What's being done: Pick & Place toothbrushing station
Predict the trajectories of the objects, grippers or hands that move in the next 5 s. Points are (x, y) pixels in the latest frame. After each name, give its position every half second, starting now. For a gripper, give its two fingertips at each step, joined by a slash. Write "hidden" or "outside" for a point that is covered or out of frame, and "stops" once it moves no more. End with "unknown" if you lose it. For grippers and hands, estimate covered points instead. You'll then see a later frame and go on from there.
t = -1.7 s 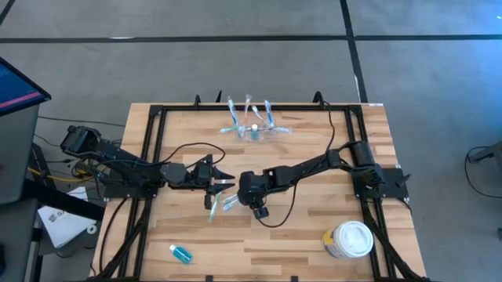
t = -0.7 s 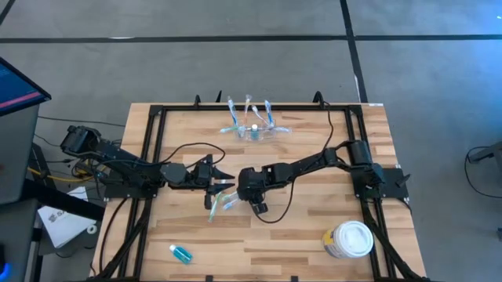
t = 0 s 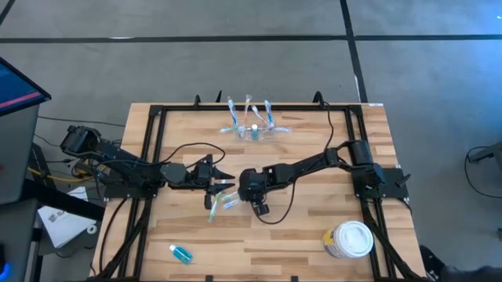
blue wrapped toothbrush: (243, 198) (240, 190) (239, 176) (247, 168) (246, 164) (247, 165) (247, 165) (247, 164) (245, 163) stops
robot's left gripper: (235, 178)/(235, 184) (235, 178)/(235, 184) (235, 176)/(235, 182) (235, 167)/(235, 173) (235, 156)/(236, 164) (246, 155)/(249, 168) (247, 156)/(248, 168) (248, 156)/(249, 166) (255, 158)/(256, 166) (255, 161)/(256, 164) (255, 163)/(255, 163)
robot's right gripper: (246, 198)/(246, 198) (248, 189)/(248, 189) (258, 177)/(258, 177) (256, 170)/(256, 170) (255, 168)/(255, 167) (255, 168)/(255, 168) (255, 168)/(255, 168) (255, 167)/(255, 167) stops

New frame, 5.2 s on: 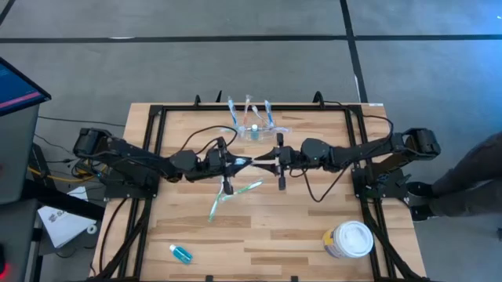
blue wrapped toothbrush: (242, 162) (241, 142) (239, 131) (237, 122) stops
robot's left gripper: (252, 161)/(252, 161) (245, 139)/(245, 139) (240, 120)/(240, 120) (238, 110)/(238, 110) (239, 114)/(240, 114) (243, 117)/(243, 117) (242, 118)/(242, 119) (242, 118)/(243, 119) stops
robot's right gripper: (254, 164)/(254, 159) (254, 161)/(255, 156) (255, 159)/(255, 153) (255, 152)/(256, 147) stops

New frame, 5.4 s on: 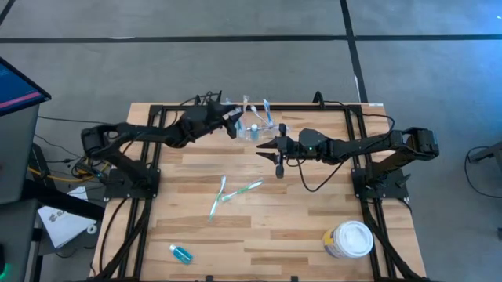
robot's left gripper: (238, 106)/(243, 112) (233, 117)/(238, 124) (237, 150)/(239, 158) (234, 174)/(235, 183) (225, 185)/(227, 193) (224, 191)/(227, 198) (224, 194)/(227, 201) (224, 195)/(226, 201) (235, 184)/(237, 191) (250, 181)/(253, 189) (250, 179)/(252, 187)

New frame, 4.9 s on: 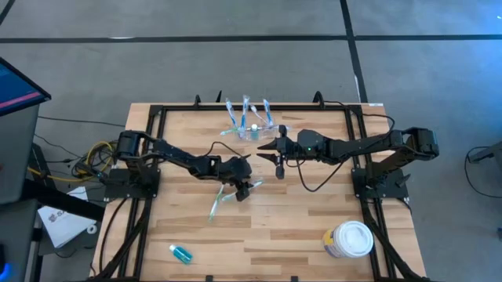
green wrapped toothbrush: (242, 190) (242, 190) (239, 186) (241, 180) (243, 174) (245, 168) stops
robot's left gripper: (250, 178)/(252, 186) (250, 181)/(252, 189) (249, 183)/(250, 184) (252, 178)/(252, 179) (254, 168)/(254, 169) (255, 163)/(255, 163) stops
robot's right gripper: (257, 154)/(257, 149) (257, 154)/(257, 149) (257, 154)/(257, 149) (256, 164)/(256, 159) (255, 180)/(254, 175) (259, 183)/(259, 178) (251, 184)/(251, 180) (242, 179)/(241, 177) (241, 171)/(240, 169) (236, 170)/(235, 167) (234, 172)/(234, 172)

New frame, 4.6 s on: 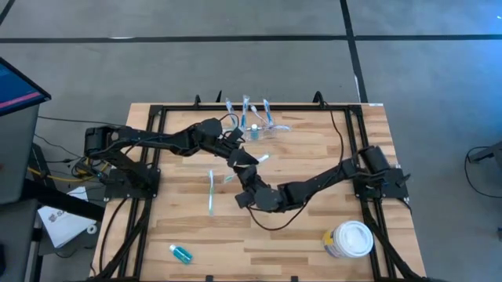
green wrapped toothbrush: (246, 168) (247, 172) (253, 168) (259, 163) (266, 151) (269, 132) (279, 119) (285, 111) (276, 107) (270, 107) (269, 109)
robot's left gripper: (258, 164)/(258, 164) (258, 162)/(258, 163) (257, 156)/(257, 158) (247, 152)/(247, 155) (236, 152)/(236, 154) (237, 159)/(236, 162) (237, 164)/(237, 167) stops
robot's right gripper: (235, 170)/(234, 168) (234, 172)/(234, 172) (235, 170)/(235, 170) (249, 161)/(249, 161) (263, 150)/(263, 149) (261, 134)/(261, 134) (268, 117)/(268, 116) (282, 102)/(282, 102) (271, 98)/(271, 97) (265, 98)/(265, 98) (262, 104)/(262, 104)

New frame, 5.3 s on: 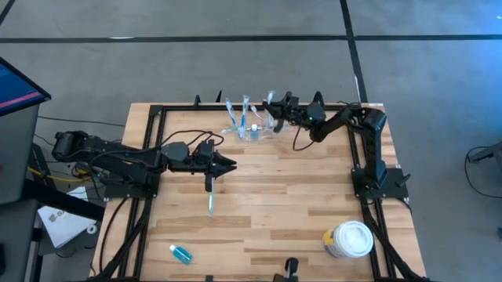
green wrapped toothbrush: (269, 110) (269, 110) (267, 111) (267, 112) (267, 113) (267, 118) (267, 121) stops

